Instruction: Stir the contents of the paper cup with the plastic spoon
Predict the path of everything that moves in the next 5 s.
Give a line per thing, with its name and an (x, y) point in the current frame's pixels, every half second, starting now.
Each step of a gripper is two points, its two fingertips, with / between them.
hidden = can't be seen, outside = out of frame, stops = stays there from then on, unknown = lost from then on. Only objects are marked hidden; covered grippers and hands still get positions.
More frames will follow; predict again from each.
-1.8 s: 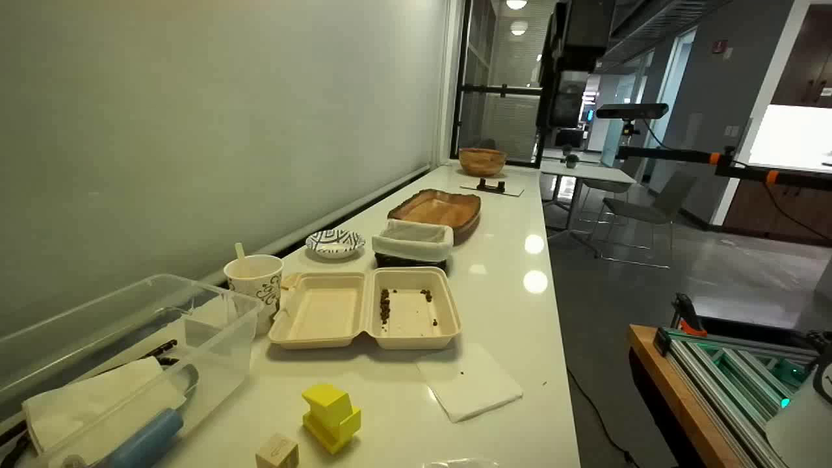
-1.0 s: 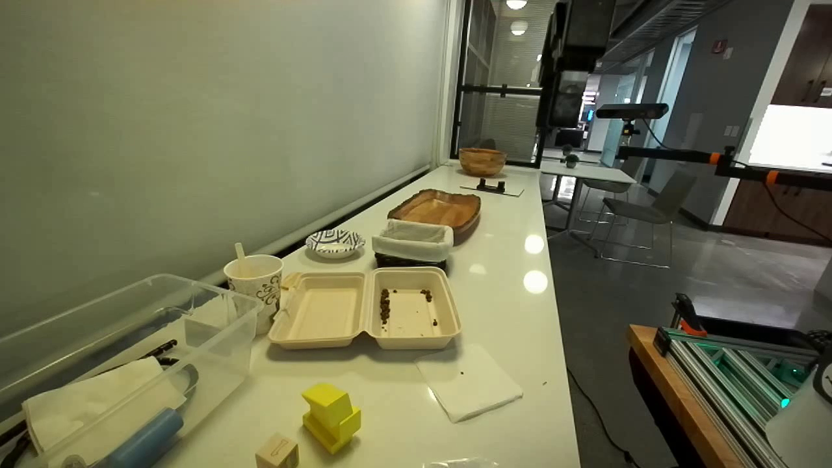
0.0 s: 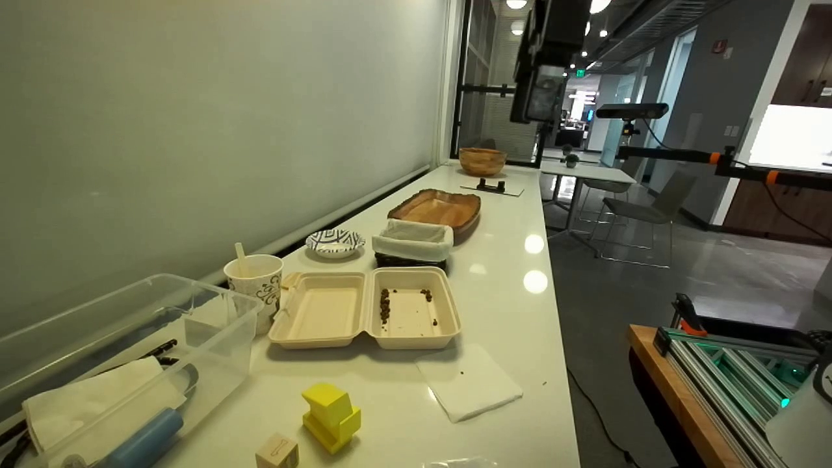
gripper: (519, 124)/(535, 124) (432, 131)/(450, 132) (365, 139)/(395, 139) (335, 161)/(368, 163) (333, 153)/(366, 156) (321, 167)/(357, 170) (279, 195)/(313, 204) (254, 214)/(284, 226) (240, 227)/(269, 241) (224, 243)/(253, 258) (231, 249)/(255, 260)

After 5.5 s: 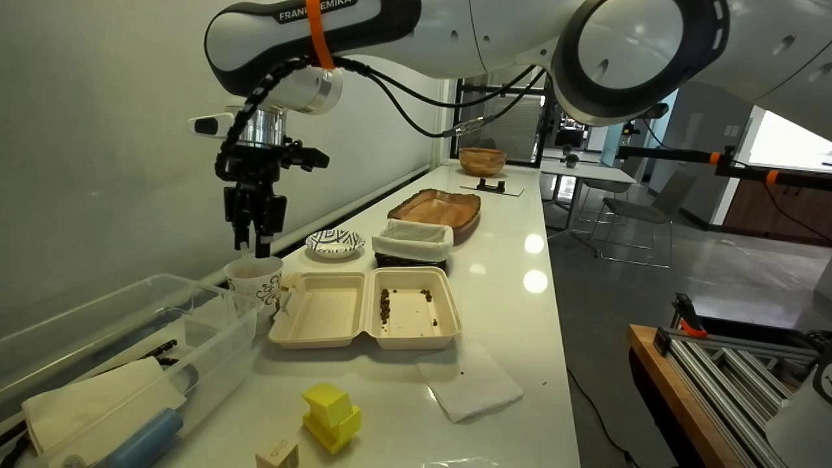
plastic spoon: (251, 278) (253, 279) (256, 279) (257, 277) (257, 277) (256, 277) (256, 278) (254, 278) (250, 277) (233, 273) (239, 274)
patterned paper cup: (256, 294) (257, 294) (257, 294) (257, 293) (256, 292) (256, 292) (256, 292) (256, 292) (256, 292) (239, 300) (247, 302)
gripper: (245, 249)/(265, 257) (249, 254)/(265, 260) (251, 251)/(266, 257) (256, 241)/(269, 247) (252, 243)/(264, 249) (249, 244)/(261, 251) (252, 248)/(258, 252) (252, 250)/(254, 251) (247, 247)/(249, 248) (231, 240)/(232, 241) (216, 237)/(217, 238)

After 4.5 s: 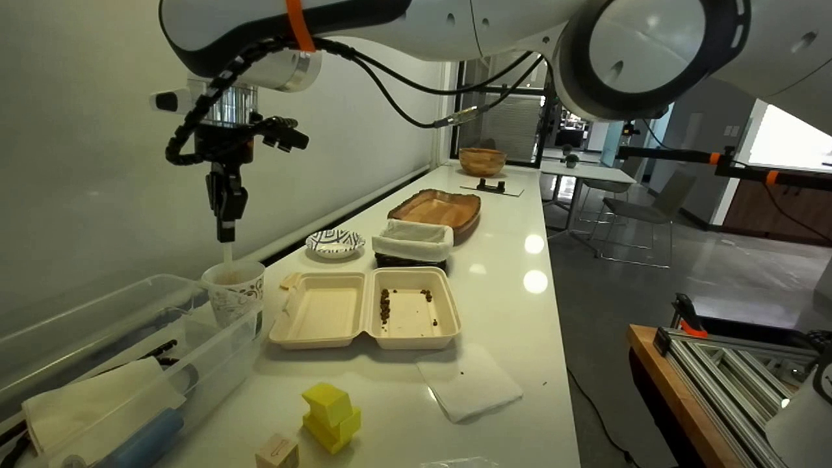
plastic spoon: (231, 273) (239, 274) (247, 275) (253, 271) (234, 270) (236, 279) (248, 278) (260, 277) (235, 281) (228, 289) (230, 292)
patterned paper cup: (238, 300) (248, 302) (257, 304) (260, 303) (237, 298) (238, 300) (249, 303) (261, 306) (247, 307) (244, 307) (251, 307)
gripper: (229, 240)/(230, 241) (217, 238)/(218, 239) (243, 239)/(244, 240) (248, 235)/(249, 236) (230, 236)/(231, 237) (231, 247)/(233, 247) (249, 234)/(250, 235) (258, 243)/(260, 243) (231, 248)/(233, 249) (223, 257)/(224, 258) (223, 261)/(225, 262)

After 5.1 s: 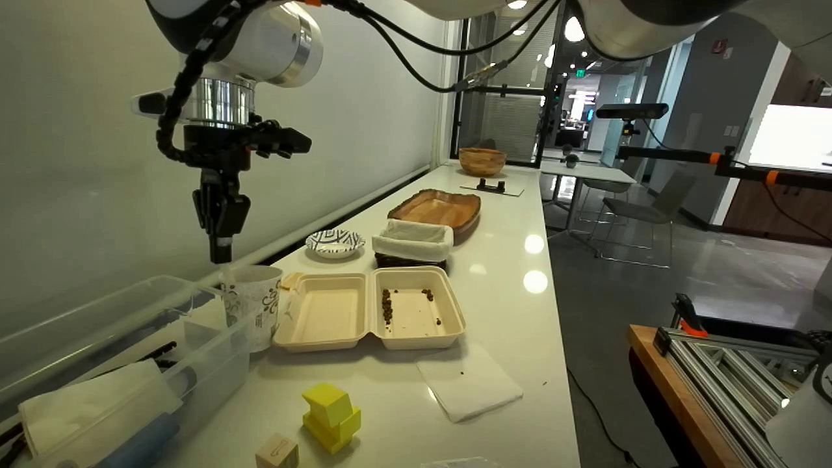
plastic spoon: (230, 292) (234, 291) (238, 290) (240, 283) (244, 273) (249, 263) (257, 257) (266, 253) (269, 251) (272, 240) (273, 233)
patterned paper cup: (252, 307) (252, 308) (252, 309) (241, 293) (245, 282) (249, 271) (259, 269) (269, 269) stops
gripper: (224, 261)/(225, 262) (228, 262)/(230, 263) (234, 260)/(236, 261) (232, 255)/(233, 256) (232, 245)/(233, 246) (235, 231)/(237, 233) (255, 227)/(256, 229) (259, 222)/(260, 224) (263, 221)/(265, 223) (267, 211)/(268, 212) (272, 203)/(273, 204)

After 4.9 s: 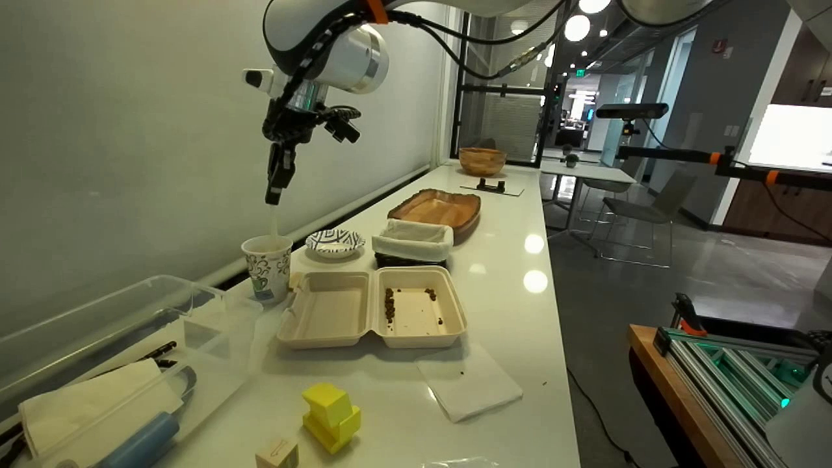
plastic spoon: (274, 231) (266, 241) (272, 248) (279, 240) (270, 239) (262, 247) (262, 251) (265, 252) (266, 250) (264, 246) (257, 248)
gripper: (272, 203)/(273, 204) (263, 212)/(263, 213) (272, 220)/(273, 221) (284, 211)/(284, 212) (268, 208)/(268, 209) (257, 215)/(257, 216) (264, 227)/(264, 227) (265, 226)/(265, 227) (265, 220)/(265, 221) (262, 217)/(262, 217) (254, 218)/(255, 219)

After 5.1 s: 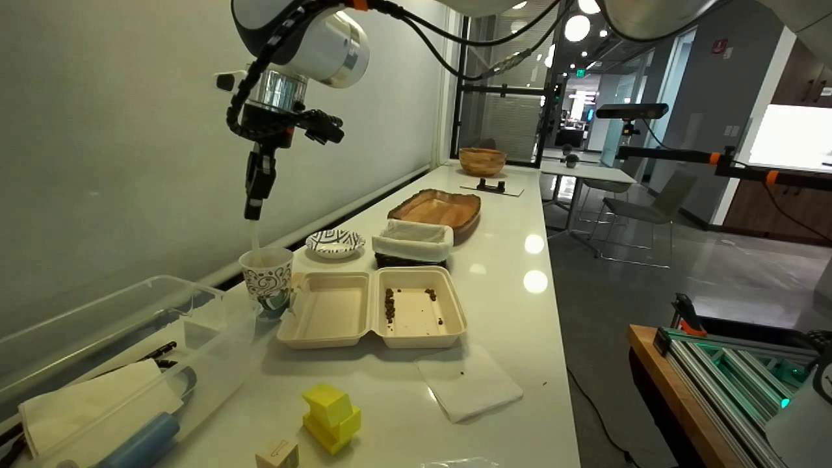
plastic spoon: (256, 248) (261, 252) (274, 253) (268, 247) (262, 248) (258, 255) (267, 259) (268, 254) (258, 250) (245, 247) (242, 255)
patterned paper cup: (268, 282) (268, 282) (271, 282) (272, 283) (273, 283) (263, 282) (270, 284) (272, 283) (258, 284) (242, 287) (241, 287)
gripper: (253, 218)/(254, 219) (258, 223)/(258, 224) (272, 223)/(273, 224) (269, 218)/(269, 219) (259, 219)/(260, 220) (253, 224)/(254, 225) (266, 231)/(266, 232) (268, 225)/(268, 226) (254, 215)/(255, 216) (243, 216)/(244, 217) (240, 224)/(240, 225)

